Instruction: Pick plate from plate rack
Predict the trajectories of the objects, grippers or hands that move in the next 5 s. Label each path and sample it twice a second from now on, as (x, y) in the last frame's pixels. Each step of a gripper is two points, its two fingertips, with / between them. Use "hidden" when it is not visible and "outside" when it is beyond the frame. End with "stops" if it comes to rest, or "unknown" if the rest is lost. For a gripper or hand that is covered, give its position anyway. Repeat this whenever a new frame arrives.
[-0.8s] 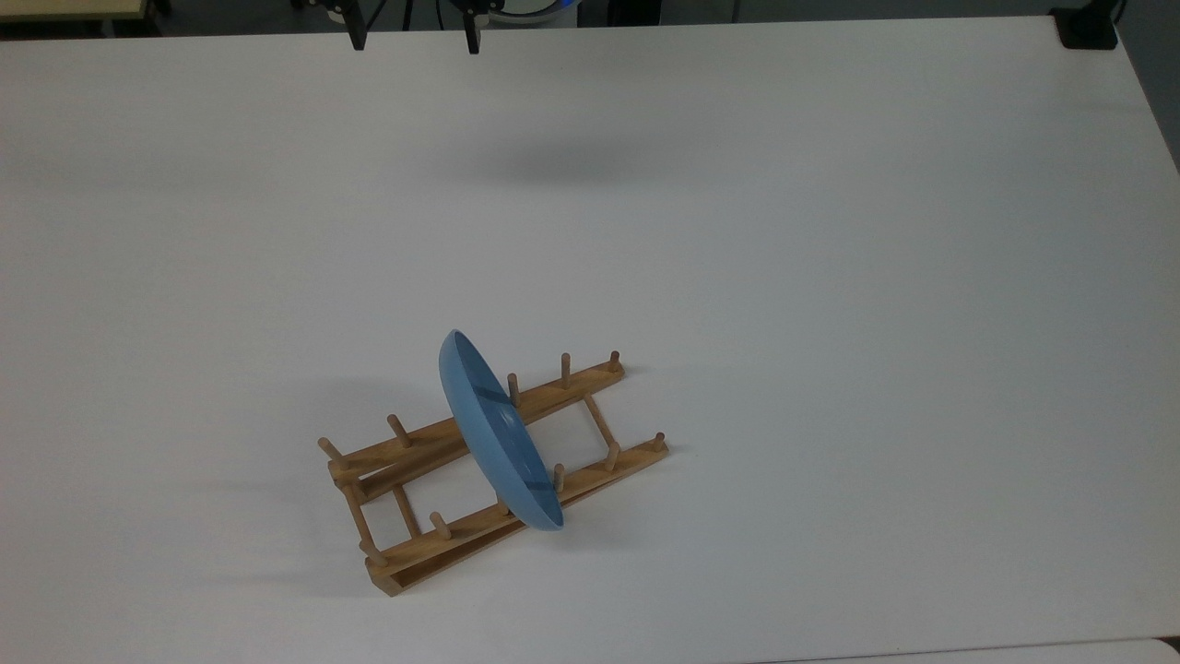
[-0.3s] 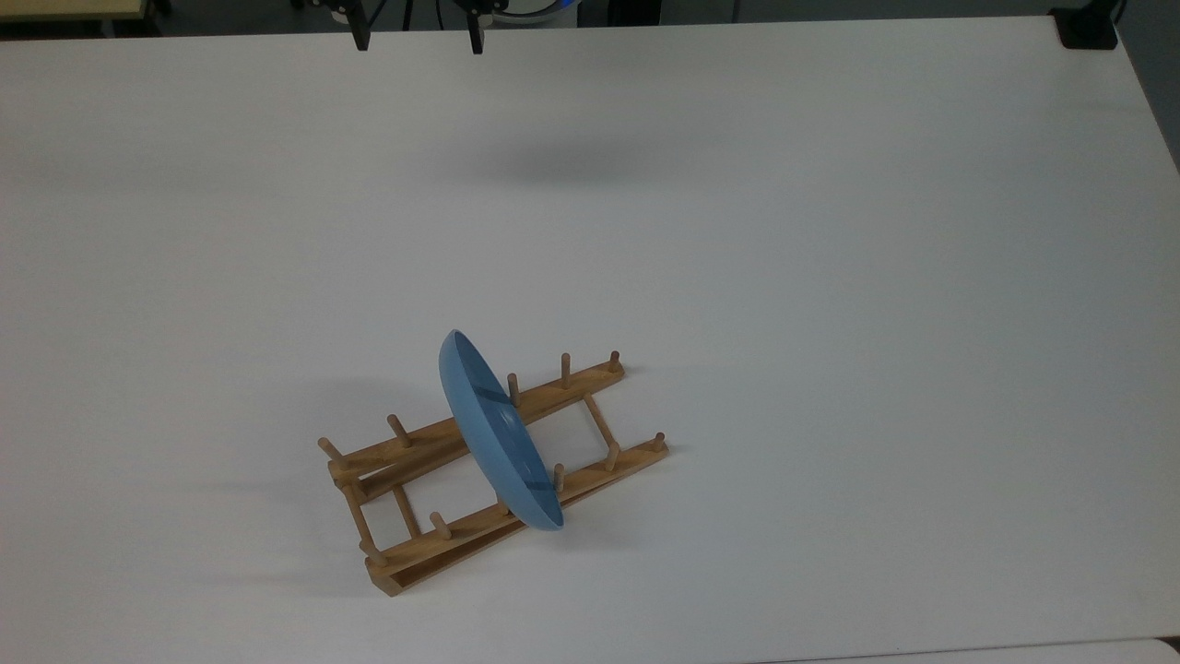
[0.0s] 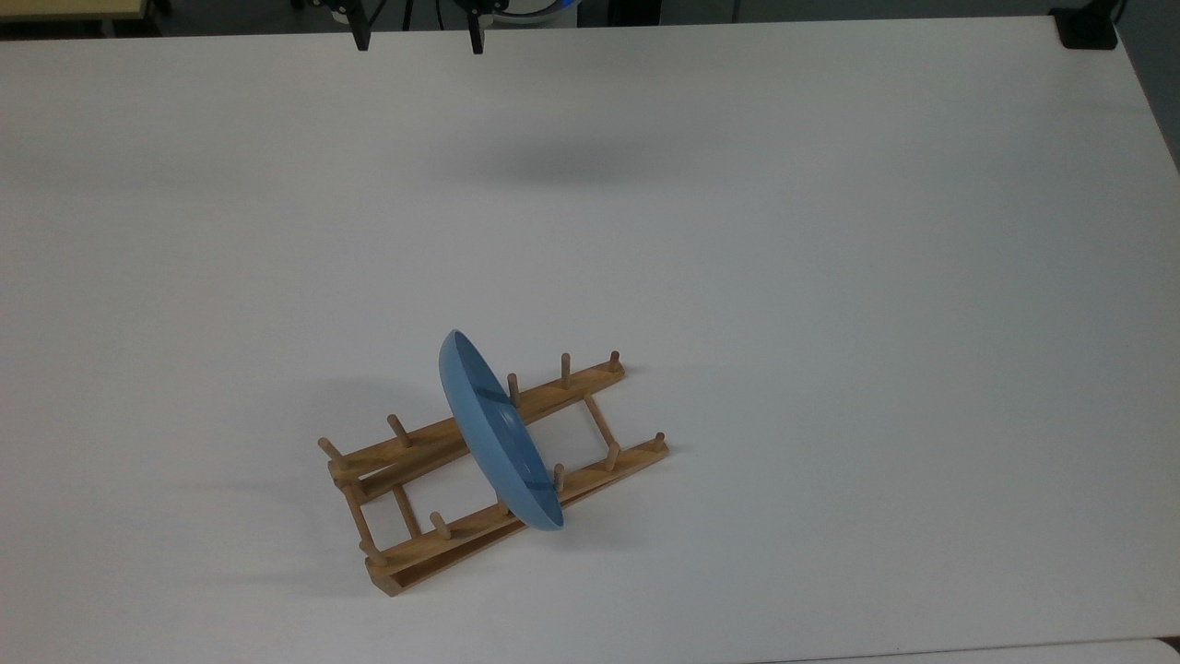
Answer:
blue plate: (500, 430) (500, 430) (500, 430) (500, 430) (500, 430) (490, 442) (471, 436) (453, 343) (453, 206) (454, 171) (460, 202)
gripper: (371, 47)/(475, 49) (385, 59)/(488, 54) (365, 137)/(474, 131) (376, 289)/(484, 287) (390, 359)/(489, 363) (441, 387)/(460, 389) (437, 382)/(449, 383) (403, 289)/(415, 291) (405, 131)/(417, 130) (402, 140)/(411, 137) (402, 200)/(410, 198)

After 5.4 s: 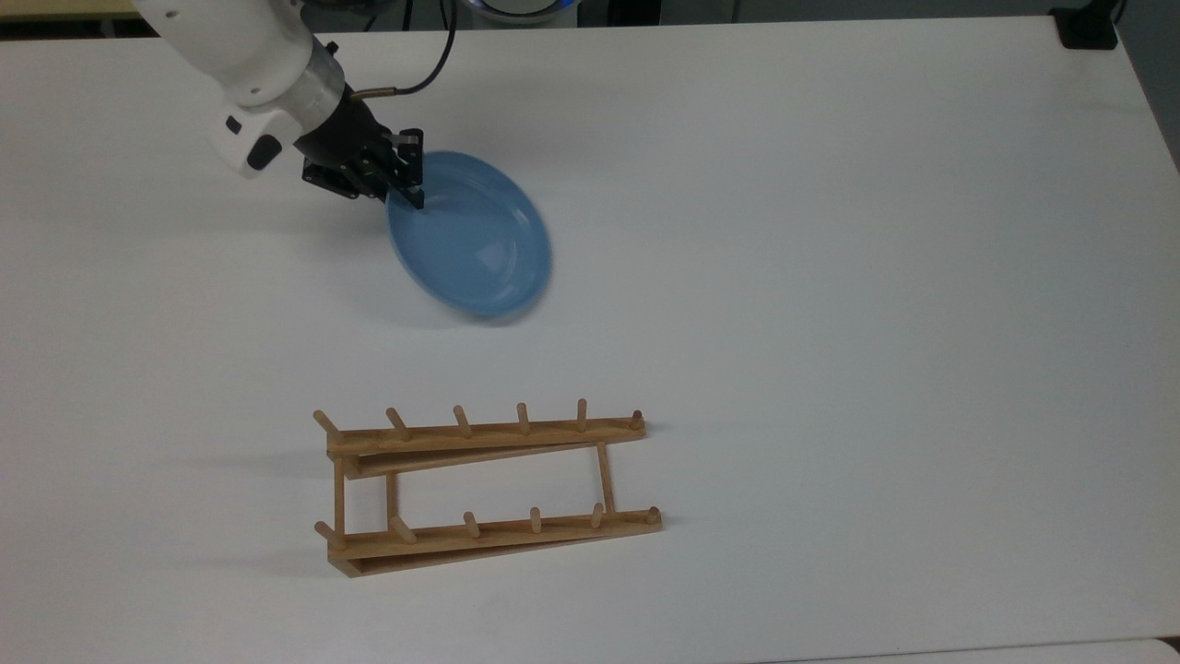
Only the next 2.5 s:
gripper: (404, 212)/(421, 208) (375, 219)/(442, 205) (355, 175)/(434, 164) (361, 33)/(454, 36) outside (319, 41)/(423, 47)

